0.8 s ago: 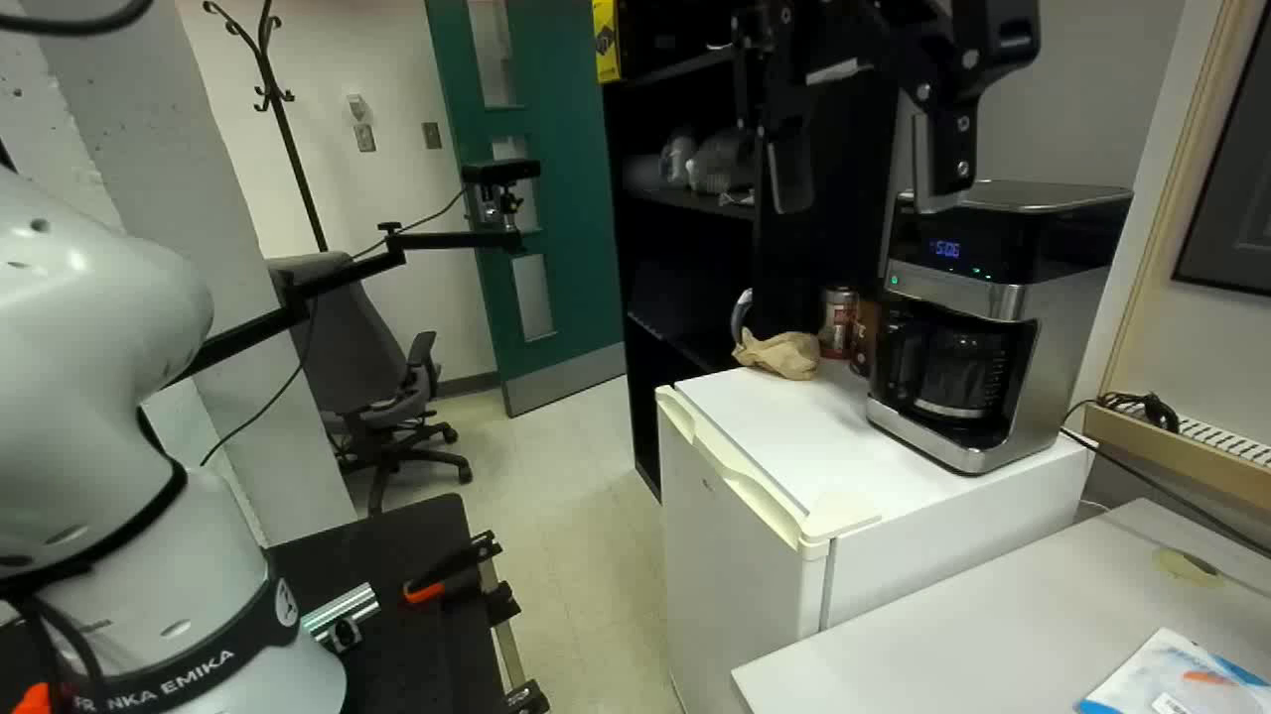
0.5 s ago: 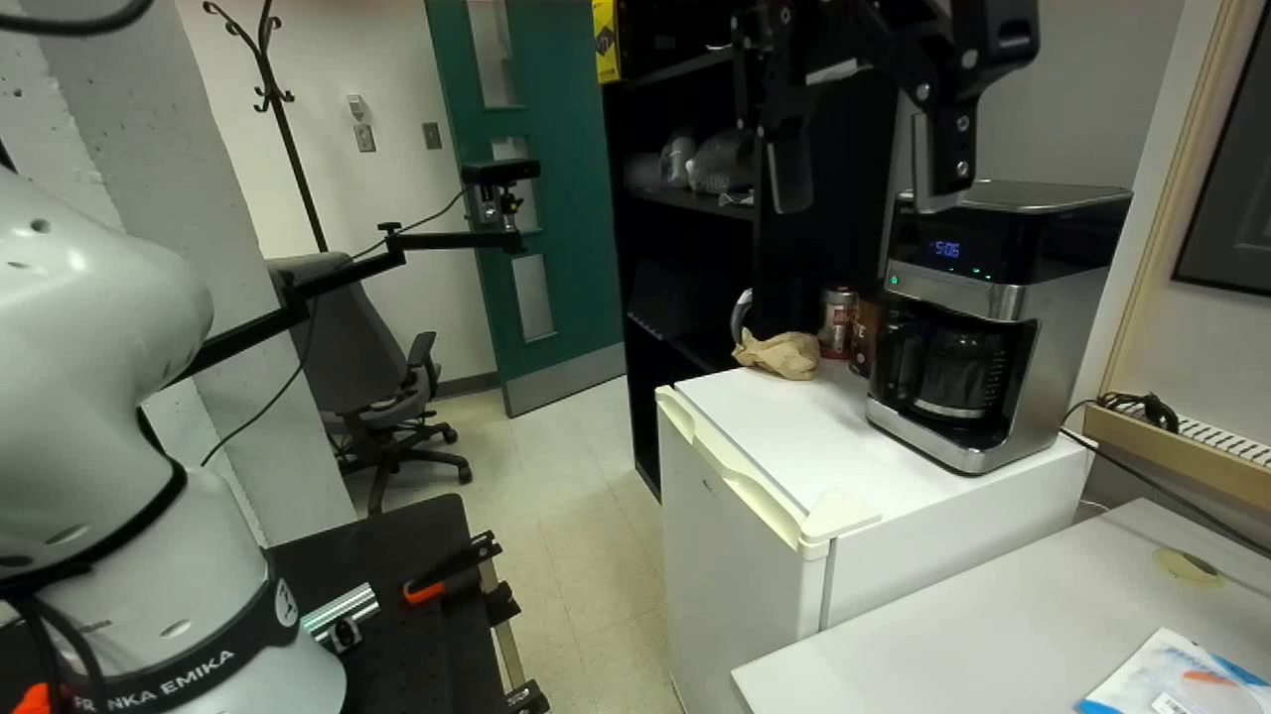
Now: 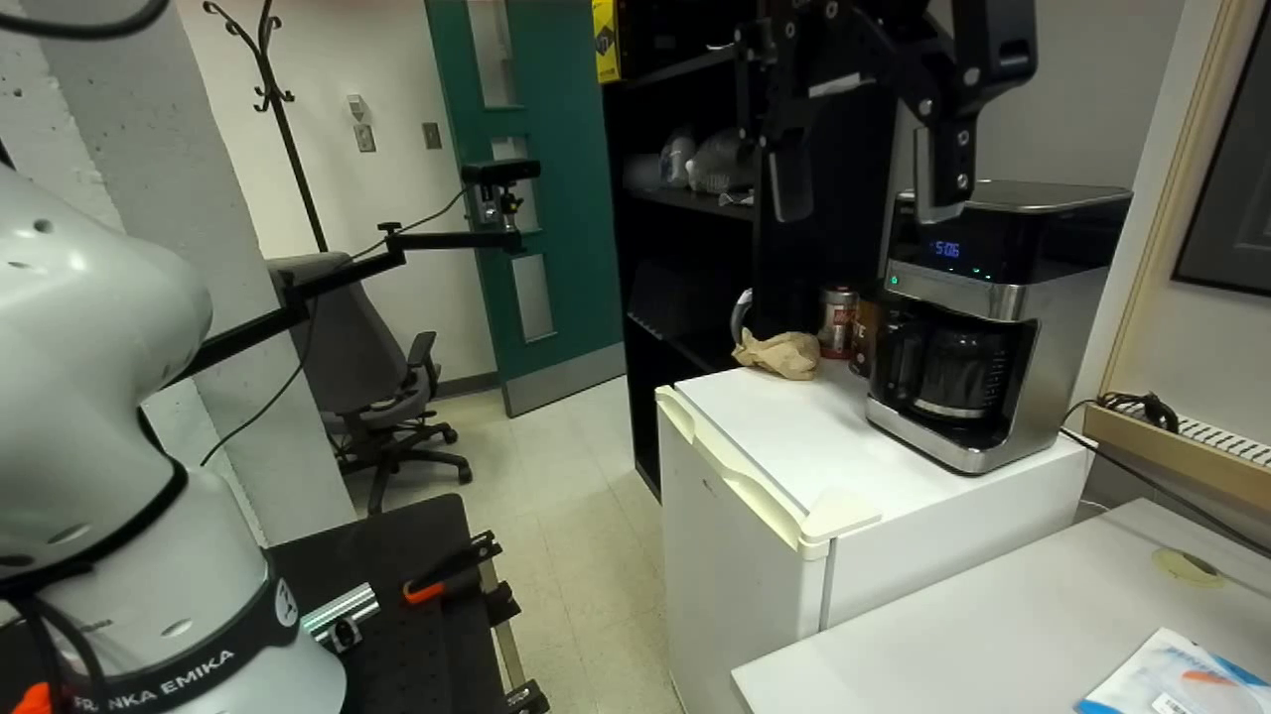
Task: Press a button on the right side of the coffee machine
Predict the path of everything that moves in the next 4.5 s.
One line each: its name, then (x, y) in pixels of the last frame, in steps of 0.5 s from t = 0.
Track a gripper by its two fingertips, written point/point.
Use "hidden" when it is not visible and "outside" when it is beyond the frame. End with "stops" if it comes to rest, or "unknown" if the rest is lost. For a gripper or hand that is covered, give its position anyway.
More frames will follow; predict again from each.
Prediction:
gripper: (947, 221)/(808, 223) (1014, 231)/(868, 244) (1030, 273)/(952, 287) (1019, 281)/(1017, 282) (992, 290)/(991, 291) (965, 296)/(964, 296) stops

